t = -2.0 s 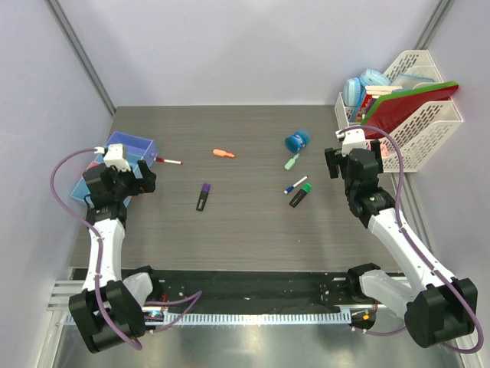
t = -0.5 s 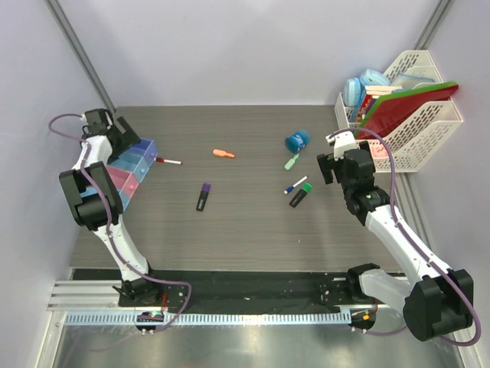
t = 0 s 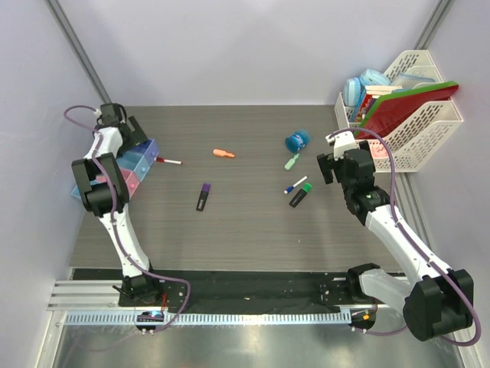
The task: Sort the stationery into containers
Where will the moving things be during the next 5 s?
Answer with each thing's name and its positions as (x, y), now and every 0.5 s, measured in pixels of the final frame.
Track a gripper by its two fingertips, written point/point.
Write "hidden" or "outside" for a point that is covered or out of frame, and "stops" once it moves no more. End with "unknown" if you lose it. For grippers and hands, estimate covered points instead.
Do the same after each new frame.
four-compartment blue, pink and purple organizer: (116, 172) (125, 155) (146, 141) (163, 139) (178, 134) (193, 135) (206, 139) (217, 143) (224, 143) stops
white marker with red cap: (168, 161) (170, 161) (173, 162) (175, 163) (184, 164) (195, 167) (203, 171) (211, 176) stops
small orange highlighter: (224, 153) (224, 153) (224, 153) (224, 153) (224, 153) (225, 156) (226, 161) (231, 168) stops
robot's left gripper: (124, 155)/(144, 143) (134, 140)/(155, 131) (157, 123)/(180, 124) (175, 117)/(197, 124) (193, 114)/(214, 123) (207, 117)/(227, 127) (223, 123)/(242, 136) (236, 131)/(254, 145) (236, 127)/(253, 143) (237, 122)/(254, 138) (234, 115)/(253, 130)

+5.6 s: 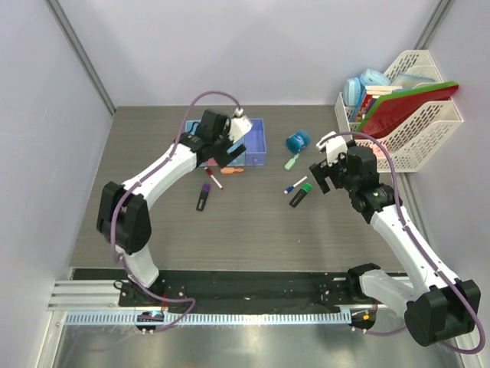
small orange highlighter: (232, 170) (232, 170) (232, 170) (232, 170) (232, 170) (232, 170) (232, 170) (232, 170) (232, 170) (233, 171) (256, 179)
black highlighter with purple cap: (203, 197) (203, 197) (203, 197) (203, 197) (203, 197) (203, 197) (203, 198) (201, 204) (200, 209) stops
robot's left gripper: (209, 135)/(226, 156) (198, 168)/(216, 184) (204, 176)/(223, 188) (205, 178)/(225, 188) (207, 178)/(226, 188) (209, 178)/(223, 185) (209, 184)/(216, 188) (201, 194)/(207, 198) (205, 182)/(219, 189) (207, 179)/(219, 184) (210, 184)/(210, 184)
robot's right gripper: (320, 176)/(344, 160) (309, 179)/(330, 159) (310, 181)/(331, 161) (309, 183)/(331, 164) (309, 184)/(330, 165) (307, 185)/(328, 165) (306, 187)/(327, 167) stops

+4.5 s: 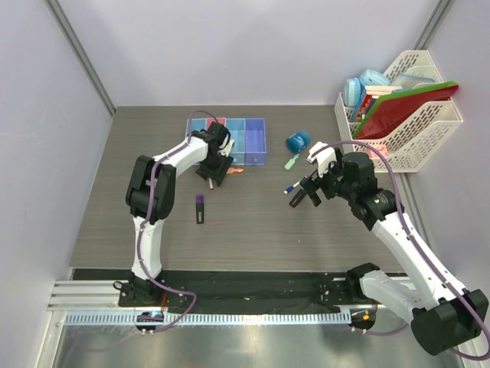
white marker with red cap: (211, 176) (213, 177) (210, 183) (201, 141) (195, 131) (199, 140) hidden (195, 141) stops
white marker with blue cap: (296, 185) (296, 185) (296, 185) (296, 185) (296, 185) (296, 185) (296, 185) (296, 185) (295, 184) (291, 182) (271, 149)
small orange highlighter: (232, 170) (256, 179) stops
robot's left gripper: (207, 179)/(219, 184) (211, 183)/(211, 183) (206, 189)/(206, 189) (200, 143)/(201, 143) (196, 133)/(197, 133) (192, 137)/(200, 138) (185, 141)/(196, 143) (173, 151)/(186, 154) (167, 153)/(181, 156) (156, 148)/(170, 150) (162, 134)/(174, 136)
robot's right gripper: (305, 189)/(326, 169) (305, 189)/(325, 169) (304, 189)/(325, 169) (305, 189)/(325, 169) (304, 190)/(324, 170) (301, 187)/(322, 172) (296, 173)/(309, 152) (297, 189)/(298, 167) (293, 190)/(293, 178) (289, 185)/(289, 185) (269, 143)/(269, 143)

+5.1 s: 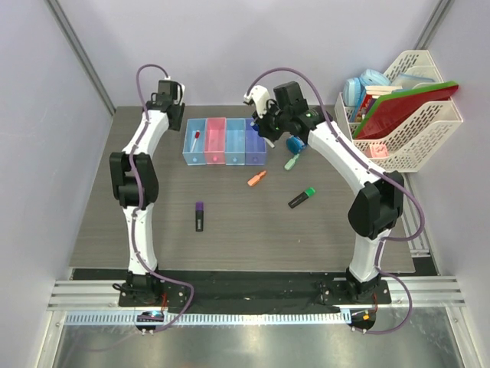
four-compartment blue, pink and purple organizer: (225, 141) (227, 141) (238, 142) (248, 142) stops
white marker with red cap: (195, 141) (197, 141) (206, 143) (215, 143) (215, 143) (215, 143) (215, 143) (215, 143) hidden hidden (215, 143)
white marker with blue cap: (263, 135) (240, 125) (226, 129) (223, 132) (225, 128) (222, 131) (220, 138) (223, 143) hidden hidden (224, 143)
robot's left gripper: (162, 125)/(174, 128) (173, 131)/(183, 134) (184, 140)/(194, 144) (179, 141)/(190, 144) (162, 145)/(174, 147) (164, 150)/(177, 152) (165, 154)/(179, 157) (167, 160)/(181, 163) (193, 166)/(205, 171) (226, 172)/(238, 181) (232, 175)/(244, 185)
robot's right gripper: (260, 133)/(260, 133) (236, 121)/(236, 121) (224, 127)/(224, 127) (221, 131)/(222, 131) (226, 125)/(226, 125) (220, 128)/(220, 128) (215, 136)/(222, 134) (233, 146)/(241, 137) (276, 164)/(289, 158) (294, 156)/(308, 157) (294, 160)/(308, 162)

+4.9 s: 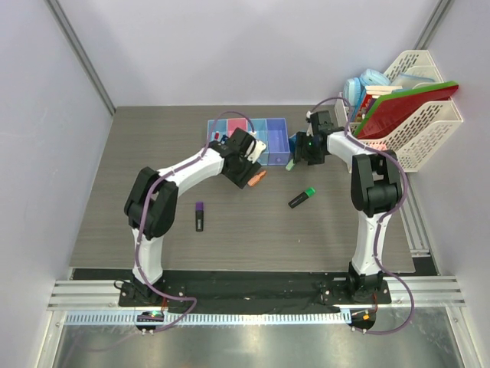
small orange highlighter: (256, 179) (256, 179) hidden hidden hidden hidden hidden (265, 174) (258, 144) (264, 137) (254, 132)
small mint green highlighter: (292, 162) (292, 162) (292, 162) (294, 164) (301, 166) (305, 170) (312, 158) (316, 152) (315, 149) (311, 148) (310, 149)
robot's left gripper: (232, 175)/(244, 185) (235, 178)/(247, 188) (237, 179)/(249, 189) (238, 179)/(250, 189) (241, 177)/(253, 188) (247, 180)/(258, 190) (255, 183)/(258, 186) (256, 187)/(258, 189) (249, 151)/(252, 153) (260, 145)/(263, 145) (250, 140)/(256, 140)
robot's right gripper: (294, 162)/(308, 164) (293, 155)/(307, 158) (288, 157)/(302, 158) (293, 160)/(304, 161) (298, 164)/(304, 164) (302, 168)/(308, 168) (309, 153)/(315, 152) (313, 146)/(319, 146) (311, 144)/(318, 144) (307, 143)/(313, 142) (307, 145)/(313, 144)

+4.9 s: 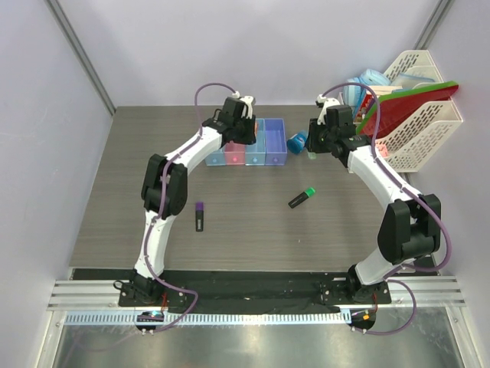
small orange highlighter: (254, 131) (250, 142) stops
small mint green highlighter: (312, 149) (296, 140) (265, 136) (257, 143) stops
black highlighter with purple cap: (199, 217) (199, 217) (199, 217) (199, 217) (199, 217) (199, 217) (197, 216) (201, 201) (222, 147) (230, 140) (225, 130)
robot's left gripper: (250, 140)/(256, 140) (247, 139)/(261, 141) (209, 133)/(228, 140) (199, 184)/(215, 193) (197, 187)/(214, 196) (195, 203)/(211, 212) (199, 207)/(206, 210) (206, 203)/(208, 204) (228, 132)/(231, 134) (234, 134)/(237, 135) (229, 119)/(233, 119)
robot's right gripper: (307, 145)/(313, 144) (295, 136)/(300, 136) (258, 131)/(263, 130) (251, 140)/(255, 139) (247, 141)/(260, 138) (262, 138)/(277, 133) (288, 186)/(303, 180) (297, 196)/(312, 191) (298, 201)/(313, 200) (294, 203)/(307, 203) (290, 202)/(303, 202)

